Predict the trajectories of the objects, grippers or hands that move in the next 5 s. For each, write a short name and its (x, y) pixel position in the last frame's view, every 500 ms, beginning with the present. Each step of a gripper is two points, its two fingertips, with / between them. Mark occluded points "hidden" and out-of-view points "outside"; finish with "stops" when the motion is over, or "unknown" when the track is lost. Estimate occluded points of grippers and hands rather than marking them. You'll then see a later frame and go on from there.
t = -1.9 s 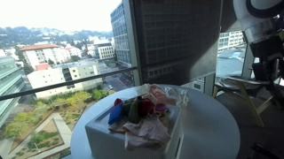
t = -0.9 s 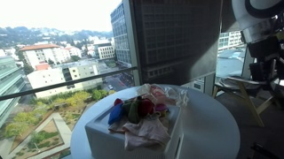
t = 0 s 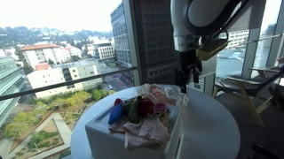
purple and yellow toy: (162, 110) (162, 110) (162, 110) (164, 112) (166, 97) (168, 83) (161, 92) (158, 94) hidden hidden hidden
gripper: (196, 83)/(185, 92) (177, 96)/(165, 105) (169, 104)/(157, 114) (168, 110)/(162, 117) (166, 95)/(159, 100) (173, 82)/(167, 87) (163, 91)/(157, 96) (164, 94)/(159, 98) (164, 92)/(155, 99) (166, 83)/(156, 90) (161, 80)/(148, 87)

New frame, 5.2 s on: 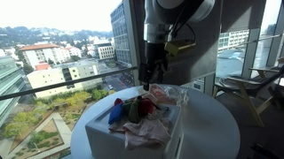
red and green plush toy: (138, 109) (138, 109) (138, 109) (138, 108) (138, 106) (140, 98) (152, 74) (165, 69) (168, 76) (161, 83) (155, 90)
pale pink cloth: (142, 129) (142, 129) (142, 129) (143, 127) (144, 124) (144, 121) stops
gripper: (159, 82)/(147, 90) (158, 92)/(150, 104) (150, 97)/(144, 111) (148, 98)/(143, 112) (146, 104)/(143, 111) (149, 96)/(147, 99) (156, 72)/(154, 74) (174, 66)/(171, 67) (174, 78)/(171, 79) (163, 83)/(161, 84) (160, 94)/(158, 95)

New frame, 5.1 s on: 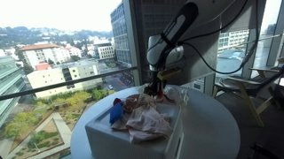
red and green plush toy: (154, 91) (156, 97) (158, 98) stops
gripper: (160, 95)/(158, 96) (162, 99)/(160, 100) (163, 100)/(158, 103) (166, 88)/(155, 93) (164, 76)/(153, 81) (152, 79)/(141, 88) (150, 84)/(138, 94) (148, 84)/(137, 92) (145, 93)/(135, 101) (145, 98)/(136, 106) (141, 100)/(136, 103)

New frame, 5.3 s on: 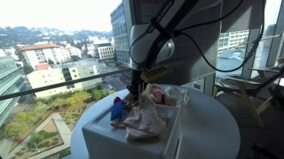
pale pink cloth: (142, 117) (143, 115) (147, 117) (147, 125) (147, 127) (149, 127) (150, 124) (150, 120) (153, 103) (152, 85) (152, 77)
blue pouch: (117, 110) (118, 110) (124, 112) (125, 112) (126, 112) (128, 112) (128, 112) (128, 112) (132, 111) (135, 109) (137, 108)
gripper: (139, 98)/(137, 100) (141, 90)/(139, 92) (147, 95)/(145, 96) (146, 111)/(143, 116) (151, 114)/(141, 126) (159, 116)/(150, 131) (157, 119)/(152, 128) (154, 119)/(152, 122) (160, 92)/(158, 95) (157, 75)/(154, 78) (157, 69)/(155, 71)

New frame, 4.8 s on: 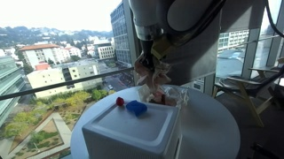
pale pink cloth: (152, 74) (152, 82) (153, 91) (157, 97) (158, 96) stops
blue pouch: (137, 108) (137, 108) (137, 108) (137, 108) (137, 108) (137, 108) (137, 108) (137, 108) (137, 108) (139, 105) (140, 97)
gripper: (156, 69)/(154, 71) (156, 76)/(153, 78) (157, 86)/(155, 88) (161, 96)/(158, 98) (165, 100)/(161, 101) (168, 94)/(158, 99) (160, 77)/(148, 84) (144, 89)/(129, 96) (147, 99)/(133, 108) (144, 105)/(133, 114) (141, 103)/(134, 108)

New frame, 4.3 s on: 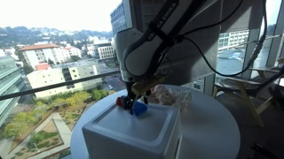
blue pouch: (138, 108) (139, 100) (141, 93) (155, 92) (161, 93) (162, 97) (161, 97) (160, 95) stops
gripper: (146, 104)/(132, 113) (143, 106)/(134, 113) (140, 92)/(138, 93) (158, 88)/(157, 89) (160, 95)/(159, 96) (164, 100)/(162, 101) (159, 91)/(150, 95) (142, 78)/(129, 84) (132, 88)/(118, 94) (130, 94)/(117, 101) (128, 95)/(116, 101)

